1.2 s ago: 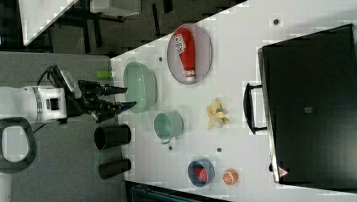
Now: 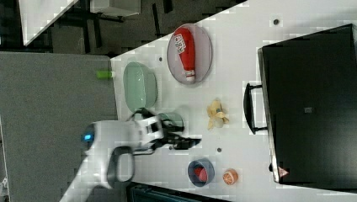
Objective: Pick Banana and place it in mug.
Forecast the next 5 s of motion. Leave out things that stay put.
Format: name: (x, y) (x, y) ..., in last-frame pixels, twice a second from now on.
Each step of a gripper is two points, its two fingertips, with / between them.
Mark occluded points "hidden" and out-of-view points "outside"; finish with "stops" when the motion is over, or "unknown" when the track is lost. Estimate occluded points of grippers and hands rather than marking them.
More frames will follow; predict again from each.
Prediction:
peeled yellow toy banana: (217, 114) (217, 114) (215, 116) (211, 119) (207, 122) (165, 118) (134, 123) (134, 135) (146, 132) (158, 129) (167, 127)
black robot gripper: (185, 128)/(201, 140) (207, 122)/(215, 128) (218, 120)/(221, 122) (213, 122)/(216, 124) (208, 124)/(211, 125) (167, 120)/(170, 122) (137, 126)/(140, 127) (135, 138)/(139, 141) (142, 134)/(148, 139) (150, 129)/(157, 137) (151, 125)/(161, 135)

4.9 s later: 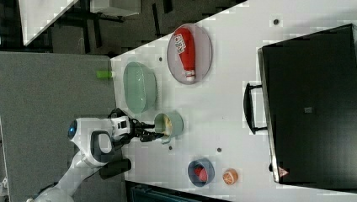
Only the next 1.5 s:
black robot gripper: (155, 126)/(165, 135) (138, 120)/(148, 134) (121, 113)/(132, 133) (119, 111)/(125, 140)

